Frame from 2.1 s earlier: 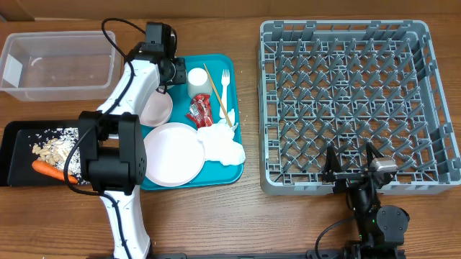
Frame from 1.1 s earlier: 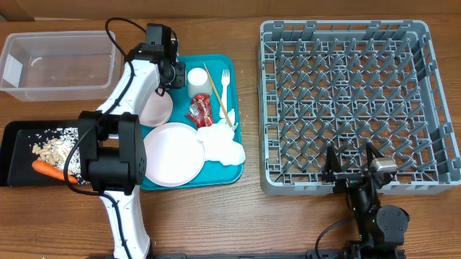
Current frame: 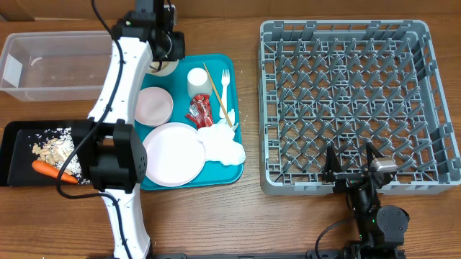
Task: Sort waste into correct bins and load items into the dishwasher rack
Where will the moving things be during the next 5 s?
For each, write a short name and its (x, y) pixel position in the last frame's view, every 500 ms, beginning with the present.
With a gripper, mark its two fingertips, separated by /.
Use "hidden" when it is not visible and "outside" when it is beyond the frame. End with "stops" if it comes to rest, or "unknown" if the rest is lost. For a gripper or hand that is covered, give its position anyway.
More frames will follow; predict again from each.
white bowl: (161, 60) (140, 63) (111, 81) (82, 99) (66, 115) (68, 128) (66, 139) (66, 135) (58, 131) (57, 129) (67, 116)
robot's left gripper: (176, 50)/(176, 50) (155, 49)/(155, 49) (81, 72)/(82, 72) (67, 81)/(67, 81) (54, 98)/(54, 98) (64, 108)/(64, 108) (53, 125)/(52, 125) (52, 122)/(52, 122) (39, 122)/(39, 122) (36, 120)/(36, 120) (52, 107)/(52, 107)

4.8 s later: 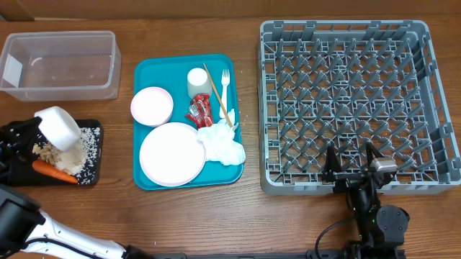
white bowl: (58, 128) (80, 98) hidden hidden hidden (158, 72) stops
robot's left gripper: (41, 118)/(41, 118) (68, 90)/(68, 90) (128, 54)/(128, 54) (160, 37)/(160, 37) (166, 53)/(166, 53) (168, 61)/(169, 61) (165, 64)/(171, 62) (128, 65)/(167, 54) (138, 99)/(177, 90) (185, 115)/(222, 117) (205, 132)/(236, 139)

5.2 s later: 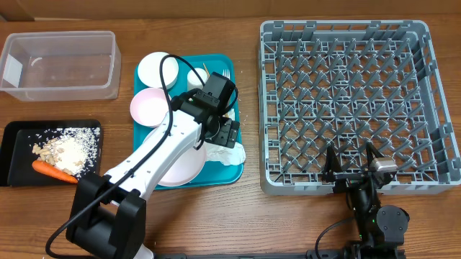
large crumpled white napkin: (220, 143) (220, 143) (223, 145) (226, 145) (224, 135) (206, 108) (152, 68) (92, 75) (71, 78) stops
robot's left gripper: (199, 130)/(230, 137) (196, 133)/(226, 140) (204, 132)/(220, 135) (212, 129)/(212, 129) (214, 116)/(215, 116) (200, 93)/(200, 93) (119, 52)/(119, 52) (44, 49)/(47, 46) (45, 67)/(66, 43) (94, 68)/(117, 41) (181, 112)/(220, 99)

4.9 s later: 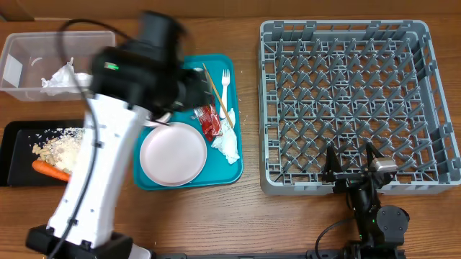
robot's left gripper: (171, 106)/(207, 94) (194, 119)/(232, 107) (217, 121)/(252, 110) (232, 121)/(266, 110) (205, 112)/(236, 99) (194, 112)/(224, 96) (187, 117)/(216, 103) (183, 114)/(212, 99) (179, 111)/(209, 99) (177, 113)/(206, 101) (178, 117)/(208, 105)

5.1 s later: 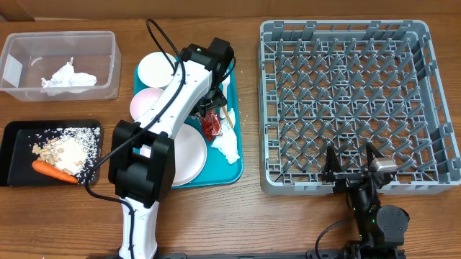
red wrapper: (207, 117) (207, 117) (207, 117) (207, 117) (207, 117) (207, 117) (207, 117) (207, 117) (207, 118) (206, 119) (170, 93)
robot's left gripper: (178, 118)/(208, 106) (179, 118)/(208, 106) (180, 116)/(210, 104) (187, 110)/(217, 98) (195, 113)/(222, 102) (196, 112)/(224, 103) (196, 111)/(225, 103) (195, 119)/(220, 112) (205, 115)/(207, 114) (204, 112)/(204, 112) (164, 78)/(164, 78)

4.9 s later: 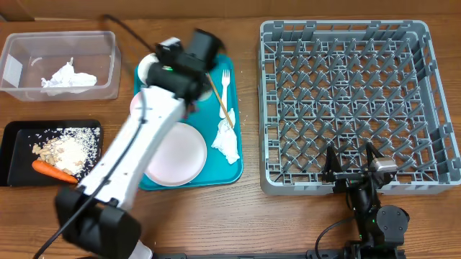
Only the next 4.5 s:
red wrapper: (187, 101) (103, 63) (82, 75) (77, 78) hidden hidden (76, 78) stops
robot's left gripper: (186, 87)/(186, 87) (80, 47)/(80, 47) (53, 63)/(63, 46) (54, 60)/(78, 32) (113, 94)/(140, 69) (187, 118)/(221, 112) (216, 133)/(244, 133) (213, 136)/(233, 136) (214, 133)/(234, 133) (221, 135)/(226, 135)

